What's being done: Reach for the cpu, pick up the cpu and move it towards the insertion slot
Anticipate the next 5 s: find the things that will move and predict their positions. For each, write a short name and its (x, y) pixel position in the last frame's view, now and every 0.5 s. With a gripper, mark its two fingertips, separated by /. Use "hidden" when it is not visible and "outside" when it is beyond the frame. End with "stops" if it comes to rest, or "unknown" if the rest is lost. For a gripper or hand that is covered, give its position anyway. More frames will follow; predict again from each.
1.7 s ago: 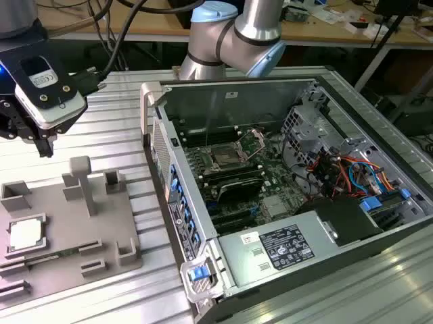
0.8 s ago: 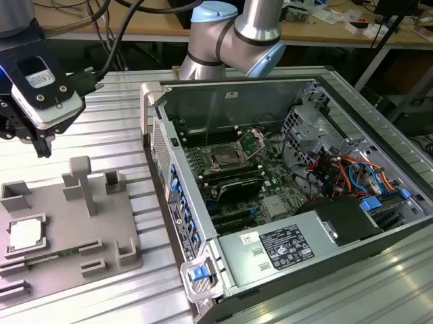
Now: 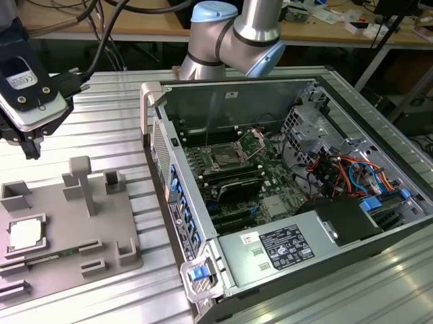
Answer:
gripper: (35, 160)/(35, 161) (31, 161)/(31, 161) (28, 162)/(27, 162) (25, 162)/(24, 162) (21, 163)/(21, 163) (17, 164)/(17, 164) (13, 164)/(12, 164) (7, 165)/(7, 165) (2, 166)/(2, 166) outside outside

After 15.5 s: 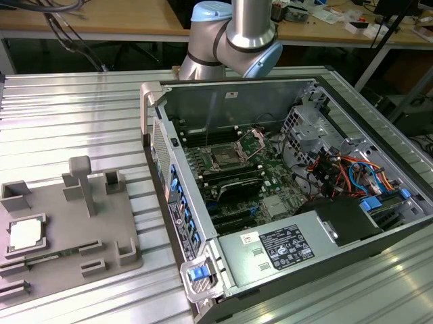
gripper: outside outside outside outside outside outside (0, 185)/outside (0, 185)/outside (1, 186)/outside (2, 188)/outside (4, 190)/outside

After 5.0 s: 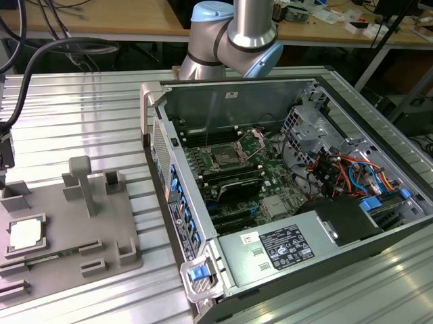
gripper: (4, 190)/outside (6, 193)/outside (8, 195)/outside (10, 198)/outside (14, 207)/outside (25, 208)/outside (30, 208)/outside (31, 209)/outside (31, 209)/outside (31, 209)/outside (32, 214)/outside

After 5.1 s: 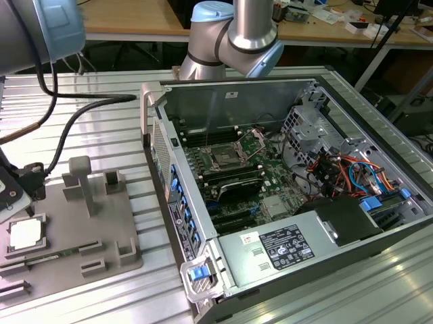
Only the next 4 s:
gripper: (34, 216)/outside (42, 227)/(3, 236) (45, 229)/(6, 237) (46, 229)/(8, 238) (47, 231)/(9, 239) (48, 232)/(10, 240) (48, 232)/(10, 241) (45, 233)/(13, 241) (45, 233)/(15, 240)

